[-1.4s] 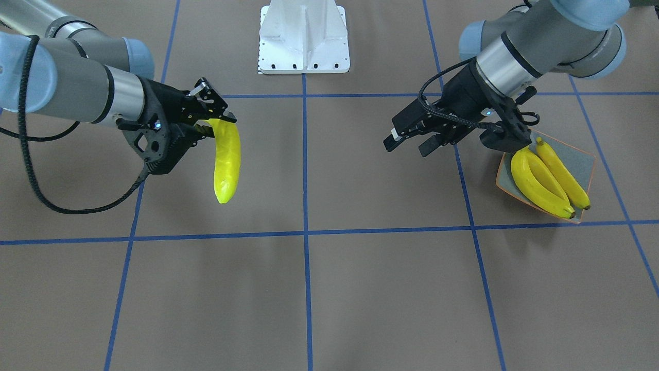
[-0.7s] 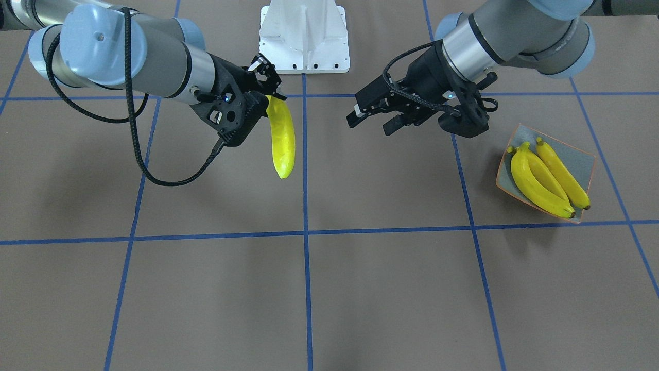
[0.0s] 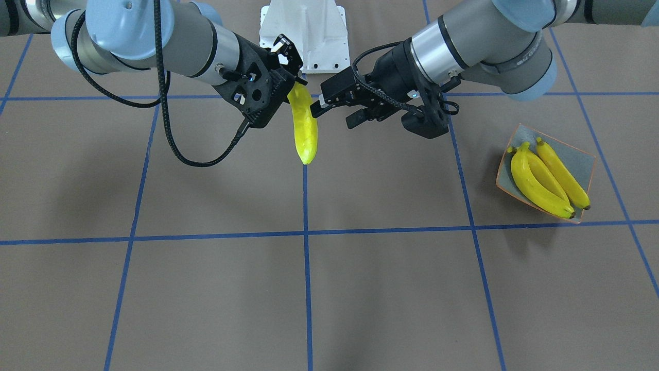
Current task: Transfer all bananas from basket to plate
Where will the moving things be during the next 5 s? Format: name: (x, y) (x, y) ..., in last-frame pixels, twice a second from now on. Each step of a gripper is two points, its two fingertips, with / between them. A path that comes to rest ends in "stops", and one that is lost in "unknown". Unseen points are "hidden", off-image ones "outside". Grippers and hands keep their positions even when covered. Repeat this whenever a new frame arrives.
curved yellow banana: (304, 122) (304, 112) (305, 102) (306, 93) (305, 93) (304, 93) (315, 96) (364, 108) (421, 119) (491, 129) (562, 140)
robot's left gripper: (342, 124)/(310, 113) (335, 125)/(305, 116) (326, 122)/(299, 113) (316, 118)/(289, 109) (303, 116)/(288, 111) (300, 114)/(287, 109) (302, 114)/(289, 109) (333, 124)/(321, 119) (444, 150)/(435, 148) (551, 158)/(546, 157) (585, 163)/(581, 164)
robot's right gripper: (304, 80)/(293, 97) (307, 63)/(296, 81) (308, 60)/(297, 78) (308, 60)/(296, 78) (307, 60)/(296, 79) (309, 60)/(294, 85) (305, 58)/(278, 101) (268, 78)/(241, 119) (232, 105)/(203, 140) (223, 117)/(191, 148) (214, 129)/(179, 155)

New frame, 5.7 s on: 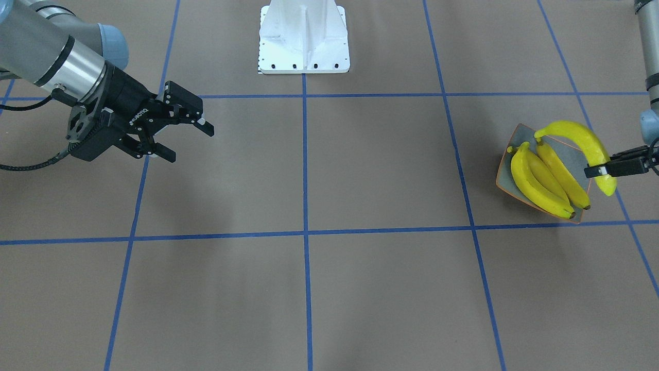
curved yellow banana: (583, 151) (576, 155) (569, 158) (562, 162) stops
robot's left gripper: (583, 170)/(580, 174) (570, 173)/(566, 177) (561, 175)/(556, 179) (562, 176)/(557, 180) (565, 177)/(558, 182) (576, 176)/(565, 184) (609, 178)/(602, 185) outside outside outside outside
robot's right gripper: (212, 134)/(177, 158) (212, 134)/(177, 157) (213, 133)/(178, 156) (212, 134)/(177, 156) (212, 135)/(177, 158) (213, 135)/(178, 157) (212, 135)/(177, 158) (156, 164)/(119, 179) (67, 193)/(26, 203) outside outside

